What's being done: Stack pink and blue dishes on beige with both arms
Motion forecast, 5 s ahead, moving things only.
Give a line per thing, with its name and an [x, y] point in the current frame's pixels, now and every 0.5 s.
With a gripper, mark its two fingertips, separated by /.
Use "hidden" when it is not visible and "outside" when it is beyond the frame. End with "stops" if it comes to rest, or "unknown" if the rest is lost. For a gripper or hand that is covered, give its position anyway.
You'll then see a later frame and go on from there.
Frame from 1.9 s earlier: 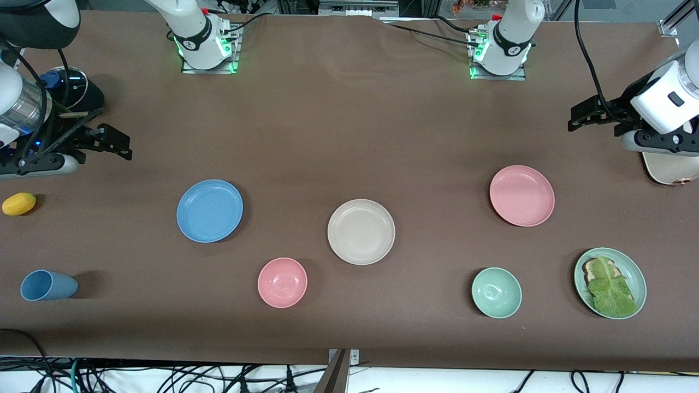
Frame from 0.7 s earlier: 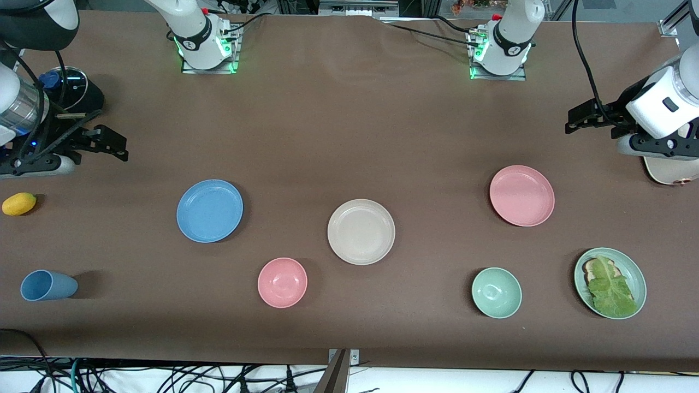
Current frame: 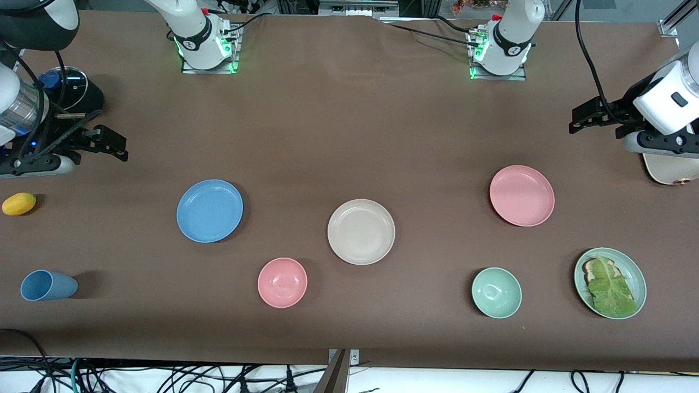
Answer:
pink plate: [522, 195] [522, 195] [522, 195] [522, 195] [522, 195] [522, 195] [521, 195] [520, 195] [519, 195] [519, 195] [473, 206]
robot's left gripper: [571, 129]/[614, 134] [564, 150]/[604, 153] [551, 191]/[586, 192] [551, 202]/[583, 204] [563, 200]/[588, 204] [548, 195]/[569, 201] [546, 190]/[565, 198] [540, 190]/[557, 197] [544, 194]/[546, 195] [546, 199]/[547, 199] [503, 211]/[504, 212]
robot's right gripper: [81, 161]/[124, 158] [81, 161]/[124, 158] [81, 161]/[124, 158] [81, 161]/[124, 158] [81, 161]/[124, 158] [81, 161]/[124, 158] [87, 165]/[129, 162] [107, 181]/[146, 179] [108, 191]/[144, 189] [142, 204]/[173, 202] [163, 221]/[191, 218]

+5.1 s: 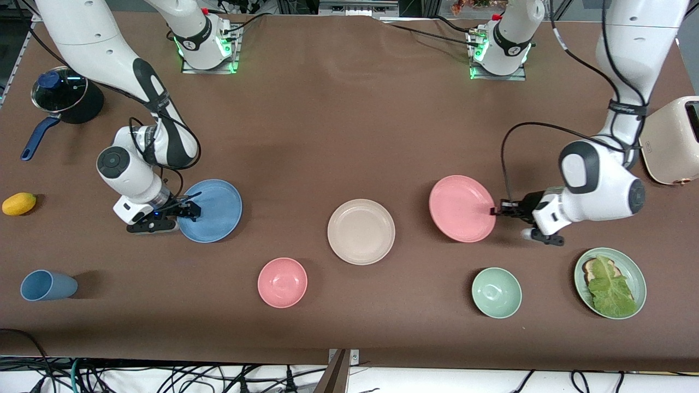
pink plate: [462, 209] [410, 215] [371, 218] [363, 223] [361, 227] [361, 230] [362, 230] [362, 230] hidden hidden hidden
blue plate: [210, 211] [209, 211] [207, 212] [207, 214] [213, 217] [238, 216] [280, 212] [338, 215] [348, 222] [358, 229] [360, 230]
robot's left gripper: [490, 212]/[491, 212] [439, 214]/[441, 214] [401, 213]/[403, 213] [390, 216]/[391, 216] [389, 219]/[392, 219] [388, 226]/[409, 224] [423, 217]/[449, 214] [468, 210]/[495, 212] [499, 210]/[529, 217] [521, 207]/[555, 216] [541, 185]/[581, 196]
robot's right gripper: [166, 222]/[193, 220] [170, 221]/[192, 219] [176, 217]/[181, 217] [174, 216]/[177, 216] [172, 222]/[174, 222] [198, 220]/[200, 220] [242, 210]/[243, 210] [306, 205]/[308, 206] [327, 213]/[328, 214] [329, 217]/[330, 217] [331, 216]/[334, 218]

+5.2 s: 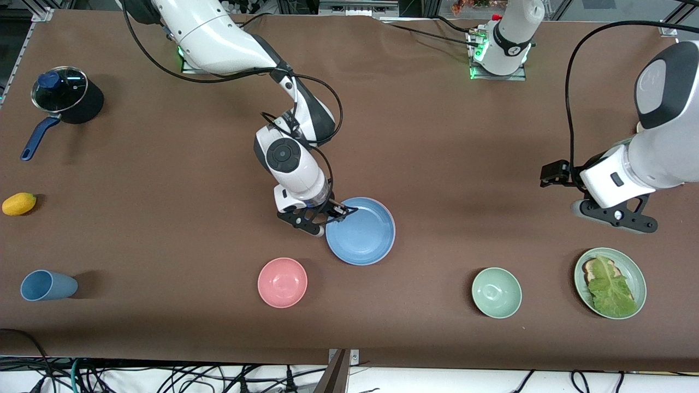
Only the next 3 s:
robot's left gripper: [544, 182]/[584, 194] [572, 179]/[616, 191] [585, 162]/[627, 172] [585, 164]/[628, 167] [602, 147]/[648, 149] [597, 134]/[643, 136] [591, 128]/[636, 133]
robot's right gripper: [328, 214]/[338, 219] [300, 213]/[328, 226] [217, 210]/[251, 216] [143, 182]/[181, 184] [116, 144]/[156, 145] [106, 136]/[146, 136] [98, 138]/[140, 138]

